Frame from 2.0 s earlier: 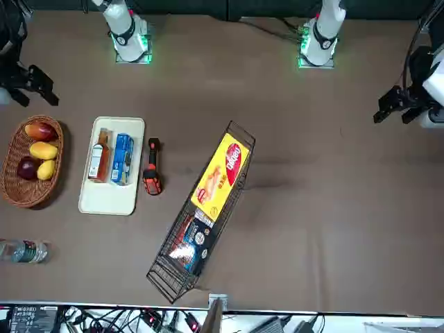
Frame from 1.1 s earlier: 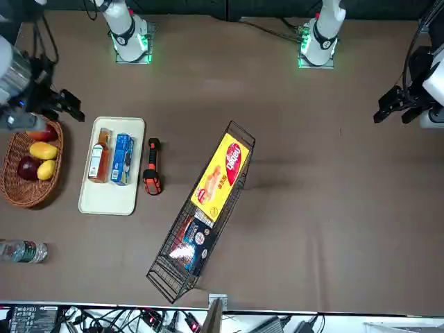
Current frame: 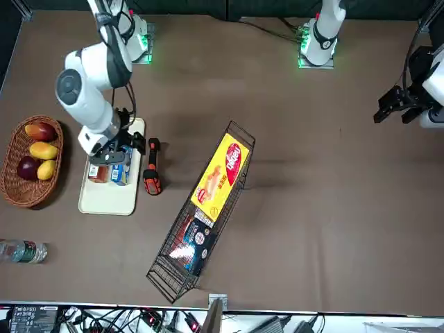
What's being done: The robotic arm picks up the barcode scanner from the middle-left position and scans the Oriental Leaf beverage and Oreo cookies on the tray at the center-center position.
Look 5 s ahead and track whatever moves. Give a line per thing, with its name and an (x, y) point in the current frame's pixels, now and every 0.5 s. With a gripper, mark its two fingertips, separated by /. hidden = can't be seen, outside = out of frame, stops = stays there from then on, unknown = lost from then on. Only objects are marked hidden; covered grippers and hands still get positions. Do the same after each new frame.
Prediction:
orange and black barcode scanner: (152, 169) (152, 169) (152, 169) (152, 169) (152, 169) (151, 170) (146, 171) (130, 166) (114, 157) (108, 154) (106, 154)
left gripper: (144, 153)/(123, 153) (155, 156)/(135, 155) (161, 159)/(142, 158) (162, 161)/(143, 160) (160, 162)/(146, 161) (158, 163)/(147, 163) (152, 164)/(142, 163) (137, 159)/(126, 159) (120, 151)/(109, 151) (115, 149)/(105, 149) (113, 149)/(103, 149)

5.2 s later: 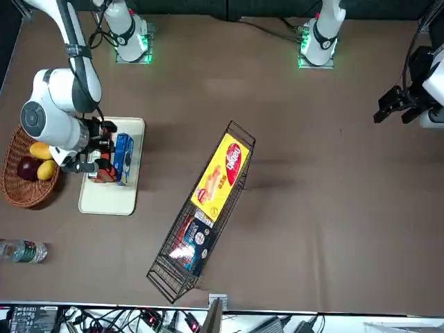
orange and black barcode scanner: (106, 154) (95, 153) (84, 153) (82, 152) (83, 153) (85, 155) (109, 161) (139, 166) (153, 170) (155, 172) (156, 173)
left gripper: (113, 149)/(103, 149) (102, 149)/(91, 149) (91, 149)/(80, 148) (90, 148)/(78, 147) (90, 148)/(79, 148) (92, 151)/(80, 150) (116, 155)/(105, 155) (145, 160)/(135, 159) (159, 164)/(150, 164) (161, 167)/(151, 166) (163, 167)/(150, 166)

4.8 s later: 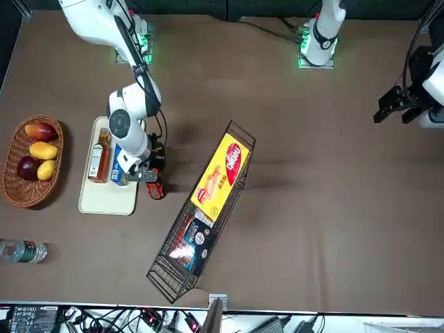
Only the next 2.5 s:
left gripper: (162, 168)/(152, 167) (163, 166)/(148, 166) (153, 160)/(133, 159) (121, 145)/(99, 144) (93, 126)/(67, 126) (70, 119)/(42, 118)

